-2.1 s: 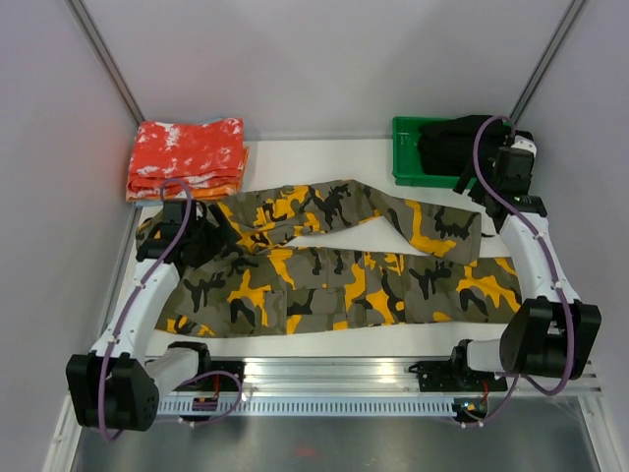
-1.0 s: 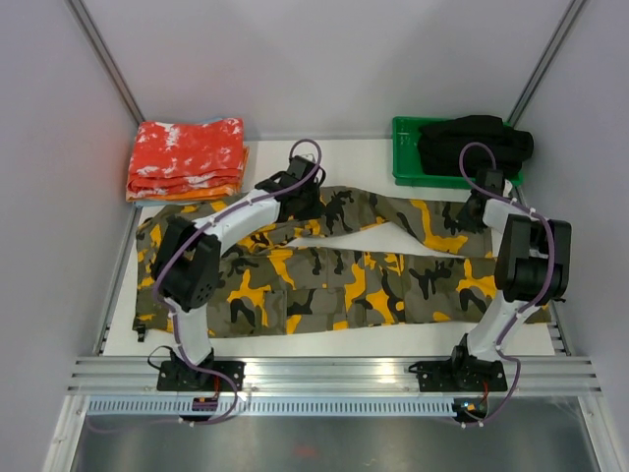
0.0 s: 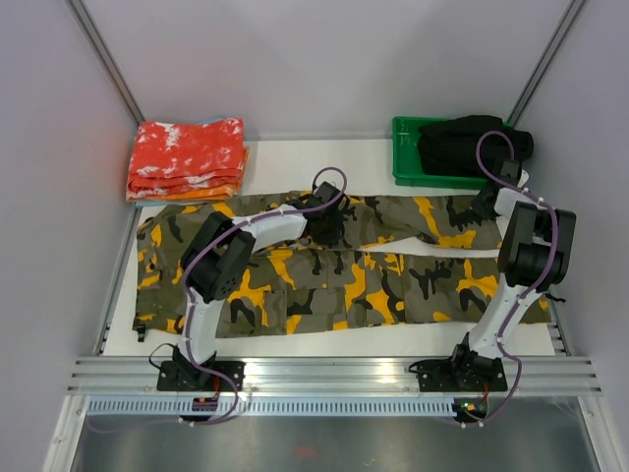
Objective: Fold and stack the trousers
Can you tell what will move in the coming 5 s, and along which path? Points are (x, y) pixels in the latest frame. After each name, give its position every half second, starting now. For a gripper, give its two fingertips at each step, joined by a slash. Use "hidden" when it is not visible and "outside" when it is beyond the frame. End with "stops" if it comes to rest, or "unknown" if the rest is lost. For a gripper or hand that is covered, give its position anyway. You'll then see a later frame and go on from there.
robot's left gripper: (337, 243)/(337, 243) (339, 264)/(339, 264) (266, 218)/(292, 204) (205, 280)/(205, 280) (202, 285)/(202, 285) (176, 285)/(176, 285) (152, 265)/(162, 235) (171, 267)/(182, 237) (181, 267)/(193, 237) stops
robot's right gripper: (478, 214)/(478, 214) (484, 209)/(484, 209) (462, 169)/(464, 170) (433, 228)/(433, 228) (429, 238)/(429, 238) (430, 245)/(430, 245) (430, 226)/(457, 243) (506, 244)/(520, 277) (529, 298)/(533, 331) (535, 307)/(537, 338) (531, 312)/(533, 338)

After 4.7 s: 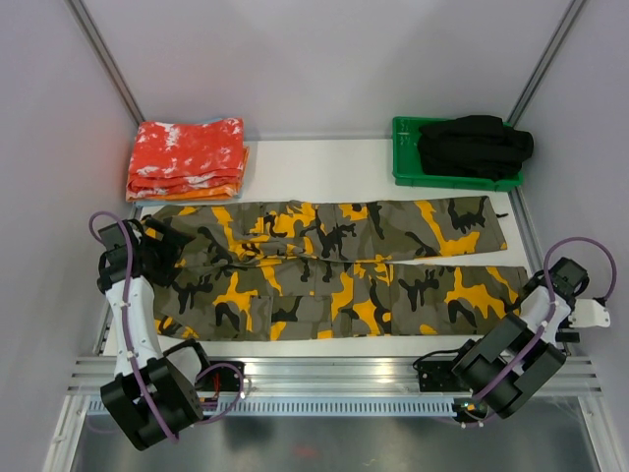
robot's right gripper: (533, 308)/(535, 337) (536, 314)/(537, 336) (541, 308)/(542, 329) (528, 313)/(529, 339) (526, 304)/(528, 329) (509, 316)/(510, 338) (516, 316)/(519, 338) (529, 310)/(533, 334) (538, 304)/(542, 331) (525, 315)/(528, 340) (532, 323)/(532, 324)

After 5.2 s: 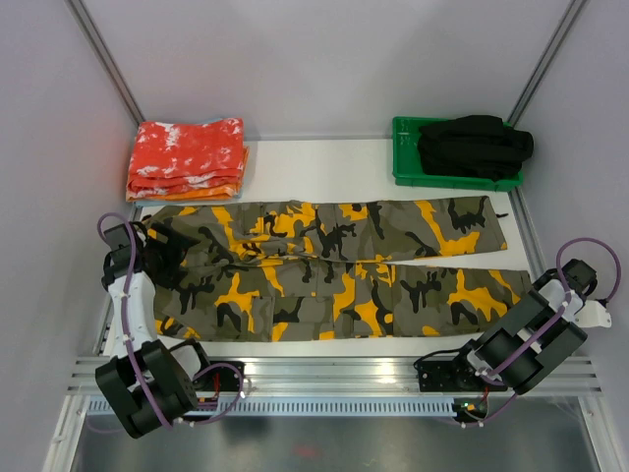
camouflage trousers: (316, 269) (316, 269) (316, 267) (316, 267) (316, 267) (315, 259) (312, 247) (309, 241) (309, 238) stops
robot's left gripper: (186, 271)/(198, 241) (161, 297)/(168, 262) (154, 333)/(153, 299) (153, 343)/(150, 313) (157, 329)/(157, 304) (148, 306)/(148, 306) (126, 275)/(126, 275) (122, 248)/(122, 248) (131, 238)/(131, 238) (130, 228)/(130, 228) (133, 212)/(133, 212)
robot's right gripper: (532, 323)/(532, 323) (531, 320)/(531, 320) (529, 299)/(529, 299) (523, 299)/(523, 299) (522, 301)/(522, 301) (516, 298)/(516, 298) (522, 259)/(522, 259) (525, 232)/(525, 232) (515, 218)/(515, 218) (501, 211)/(501, 211) (497, 200)/(497, 200)

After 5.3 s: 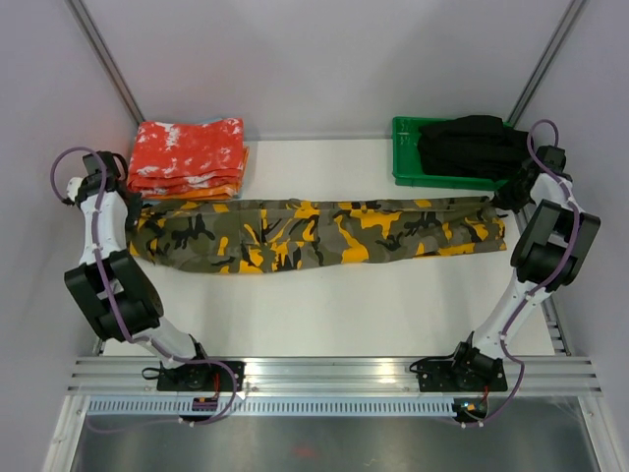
robot's left gripper: (137, 216)/(137, 216) (141, 207)/(141, 207) (134, 213)/(145, 186) (140, 188)/(159, 160) (174, 219)/(184, 208) (186, 223)/(203, 207) (198, 228)/(198, 228) (199, 239)/(199, 239) (202, 257)/(202, 257) (199, 266)/(199, 266) (172, 207)/(172, 207)
robot's right gripper: (494, 204)/(494, 204) (490, 193)/(490, 193) (485, 170)/(500, 185) (464, 157)/(486, 170) (436, 198)/(447, 204) (434, 204)/(454, 213) (440, 227)/(440, 227) (438, 234)/(438, 234) (445, 242)/(445, 242) (460, 259)/(460, 259) (466, 204)/(466, 204)

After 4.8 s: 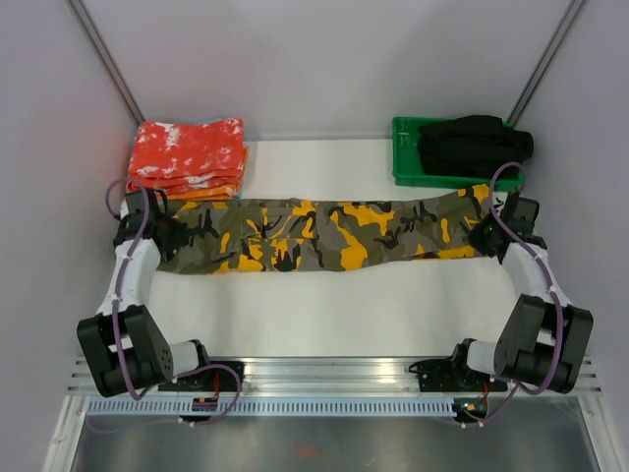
robot's left gripper: (187, 235)/(187, 235) (175, 229)/(175, 229) (183, 252)/(183, 252) (187, 260)/(187, 260) (181, 272)/(181, 272) (159, 233)/(159, 233) (174, 246)/(174, 246) (178, 255)/(178, 255) (178, 265)/(178, 265) (168, 271)/(168, 271) (152, 278)/(158, 246)
robot's right gripper: (464, 238)/(464, 238) (447, 221)/(447, 221) (450, 238)/(450, 238) (457, 247)/(457, 247) (469, 262)/(469, 262) (471, 245)/(471, 245) (451, 227)/(451, 227) (448, 238)/(448, 238) (459, 251)/(459, 251) (476, 262)/(476, 262) (474, 262)/(474, 262)

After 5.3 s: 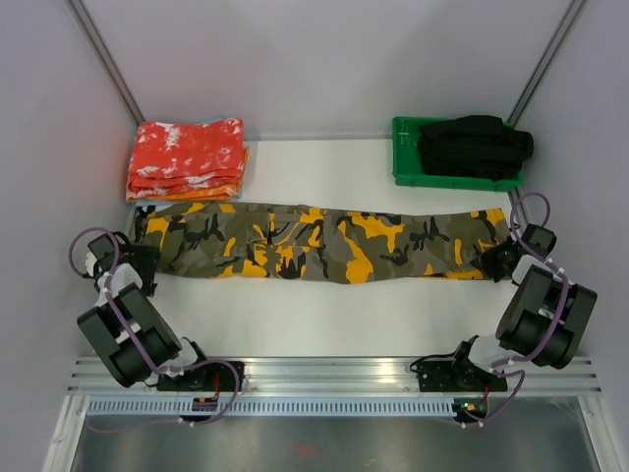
camouflage trousers: (314, 243) (314, 243) (315, 245) (316, 248) (317, 249) (317, 249) (320, 253) (326, 269) (328, 279) stops
robot's left gripper: (155, 283)/(158, 255) (160, 264)/(160, 260) (153, 265)/(153, 265) (152, 273)/(152, 273) (155, 273)/(155, 273) (156, 271)/(156, 271) (153, 270)/(153, 270) (152, 287)/(152, 287) (153, 291)/(153, 291) (134, 268)/(142, 235) (136, 260)/(146, 228)
robot's right gripper: (472, 261)/(472, 261) (473, 260)/(473, 260) (476, 264)/(476, 264) (476, 253)/(488, 274) (475, 252)/(488, 277) (483, 253)/(487, 262) (489, 272)/(489, 272) (503, 296)/(503, 296) (504, 297)/(505, 301) (482, 238)/(494, 264) (476, 203)/(494, 227)

